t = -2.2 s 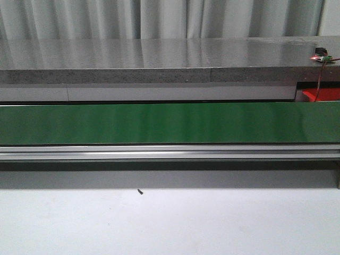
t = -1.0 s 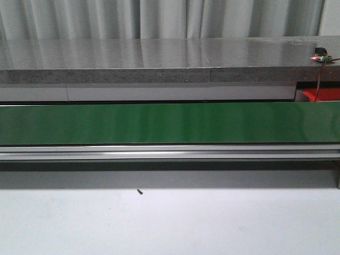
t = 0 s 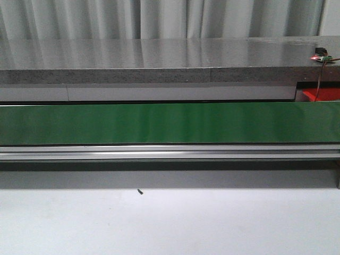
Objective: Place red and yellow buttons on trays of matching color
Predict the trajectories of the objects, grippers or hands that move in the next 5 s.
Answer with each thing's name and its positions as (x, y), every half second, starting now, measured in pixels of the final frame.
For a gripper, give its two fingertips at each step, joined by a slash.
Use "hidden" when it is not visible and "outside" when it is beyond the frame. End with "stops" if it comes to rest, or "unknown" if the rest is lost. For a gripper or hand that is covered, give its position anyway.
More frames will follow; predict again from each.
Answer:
yellow push button: hidden hidden hidden hidden hidden (5, 108) (13, 108) (28, 107) (45, 107) (61, 107) (79, 107)

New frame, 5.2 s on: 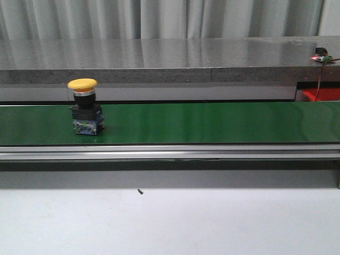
yellow push button: (86, 107) (104, 107) (121, 107) (137, 106) (154, 106) (171, 106) (189, 106) (206, 106) (222, 105) (237, 105) (251, 104)
red push button: hidden hidden hidden hidden (1, 117) (3, 110) (14, 106) (30, 105) (46, 105) (64, 105) (81, 105)
robot's right gripper: outside outside outside outside outside outside outside outside (333, 51)/outside (260, 85)/(291, 82) (246, 102)/(265, 99)

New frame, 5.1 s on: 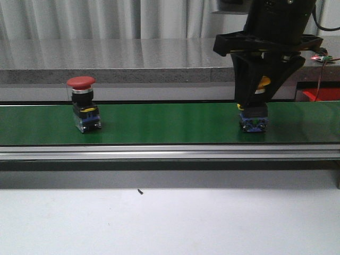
red push button: (84, 105) (102, 104) (119, 104) (138, 104) (156, 104) (174, 104) (193, 103) (209, 103) (226, 100) (247, 92) (269, 85)
robot's right gripper: (246, 102)/(266, 99) (314, 58)/(336, 58) outside outside outside outside outside (303, 60)/(332, 57) (261, 95)/(286, 89) (239, 105)/(263, 99) (238, 102)/(253, 98)

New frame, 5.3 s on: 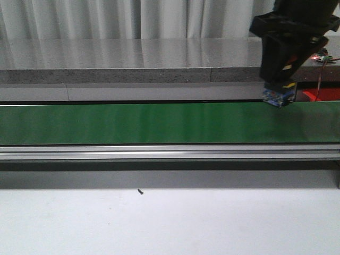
robot's right gripper: (267, 80)/(283, 78) outside outside outside outside outside outside outside outside outside outside

